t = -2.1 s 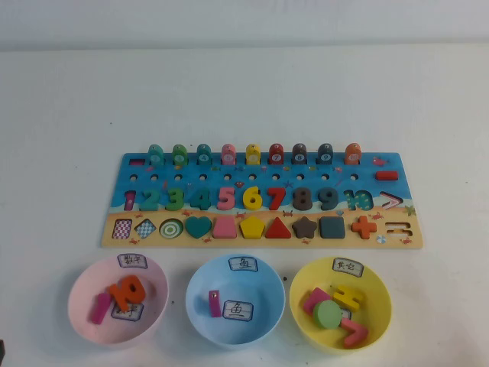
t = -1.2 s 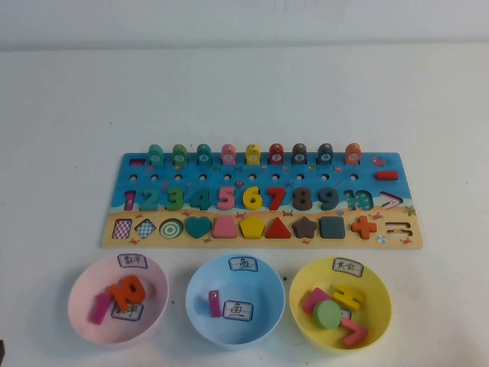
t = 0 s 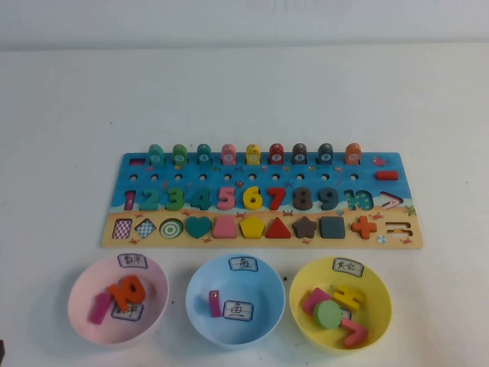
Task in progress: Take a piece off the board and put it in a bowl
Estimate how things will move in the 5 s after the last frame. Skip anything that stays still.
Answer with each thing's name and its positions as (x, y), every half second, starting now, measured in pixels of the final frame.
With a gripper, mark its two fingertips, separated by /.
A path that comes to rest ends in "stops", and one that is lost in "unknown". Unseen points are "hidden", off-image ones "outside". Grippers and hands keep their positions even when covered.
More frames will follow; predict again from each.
robot's right gripper: outside outside (487, 240)/(487, 240) (422, 196)/(422, 196) (380, 173)/(403, 172) (377, 169)/(404, 169) (378, 179)/(405, 178) (373, 172)/(400, 171) (373, 177)/(400, 175) (378, 176)/(397, 175) (378, 168)/(397, 167)

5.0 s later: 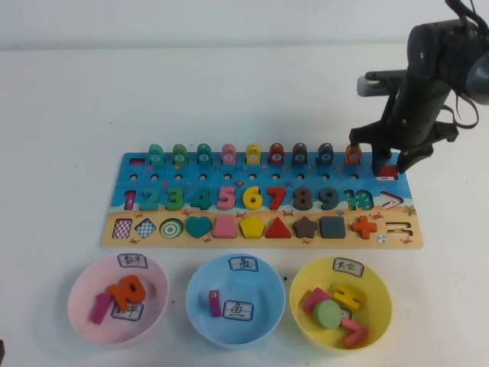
red minus-sign block: (387, 171) hidden hidden hidden hidden (355, 308) (358, 310) (363, 310) (352, 322) (332, 336) (332, 336)
robot's right gripper: (378, 168)/(397, 167) (390, 142)/(411, 141) (427, 203)/(454, 201) (402, 293)/(430, 290) (352, 306)/(378, 304) (341, 308)/(366, 305) (348, 302)/(373, 300) (350, 307)/(375, 305) (347, 310)/(378, 307) (352, 301)/(378, 298) (461, 345)/(462, 345)

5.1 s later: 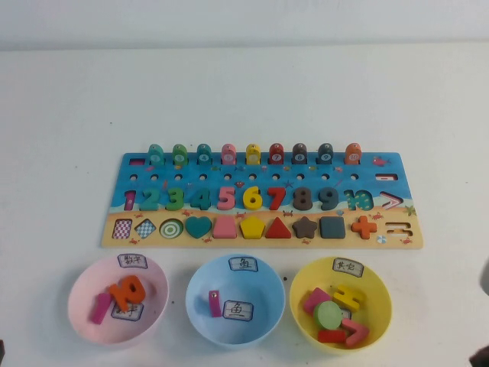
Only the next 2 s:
robot's right gripper: outside/(484, 365) outside outside outside outside

